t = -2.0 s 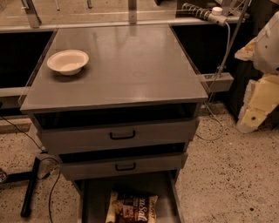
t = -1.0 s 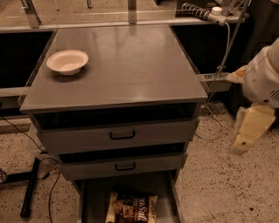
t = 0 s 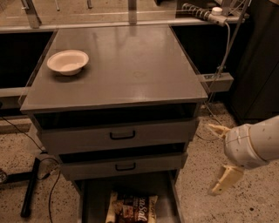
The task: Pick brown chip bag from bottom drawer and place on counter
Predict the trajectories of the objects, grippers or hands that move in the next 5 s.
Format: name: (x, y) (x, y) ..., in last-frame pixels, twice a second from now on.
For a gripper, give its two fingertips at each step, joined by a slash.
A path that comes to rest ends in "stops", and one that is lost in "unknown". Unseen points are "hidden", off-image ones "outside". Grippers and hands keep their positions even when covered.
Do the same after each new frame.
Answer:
robot gripper: (207, 126)/(211, 194) (203, 128)/(209, 195) (198, 132)/(205, 196) (193, 142)/(195, 199) (190, 151)/(189, 201) (186, 155)/(186, 205) (181, 160)/(183, 208) (168, 172)/(169, 217) (158, 182)/(158, 221) (152, 187)/(153, 221) (150, 189)/(150, 221)

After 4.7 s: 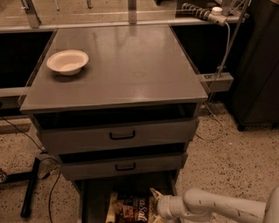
brown chip bag: (132, 210) (132, 210) (132, 210) (132, 210) (132, 210) (132, 210) (132, 210) (131, 209) (131, 209) (133, 207) (138, 203)
robot gripper: (150, 189)/(151, 221) (149, 189)/(150, 221) (148, 188)/(146, 221) (146, 188)/(142, 221) (143, 189)/(139, 221) (141, 193)/(138, 220) (139, 197)/(136, 217) (137, 202)/(135, 214) (136, 204)/(135, 212) (138, 203)/(137, 210) (145, 199)/(144, 206)

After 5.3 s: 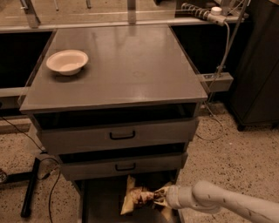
brown chip bag: (147, 198) (159, 190) (165, 183) (166, 181) (167, 176) (169, 163) (174, 155) (181, 131) (188, 103) (187, 100) (183, 92)
robot gripper: (154, 194)/(153, 202) (167, 185)/(167, 194) (174, 178)/(174, 188) (174, 176)/(174, 186) (174, 170)/(174, 180) (178, 157)/(178, 167) (183, 147)/(184, 159) (191, 122)/(193, 135) (201, 93)/(202, 108) (199, 90)/(200, 105) (194, 82)/(195, 97)

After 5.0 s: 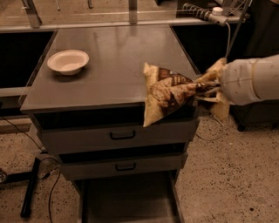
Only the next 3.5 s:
brown chip bag: (183, 92) (174, 81) (166, 70) (158, 62) (155, 62) stops
robot gripper: (194, 82)/(195, 97) (186, 72)/(185, 85) (177, 61)/(175, 73) (168, 55)/(166, 66) (164, 54)/(162, 65) (162, 54)/(160, 65) (163, 53)/(160, 65) (163, 47)/(159, 75)

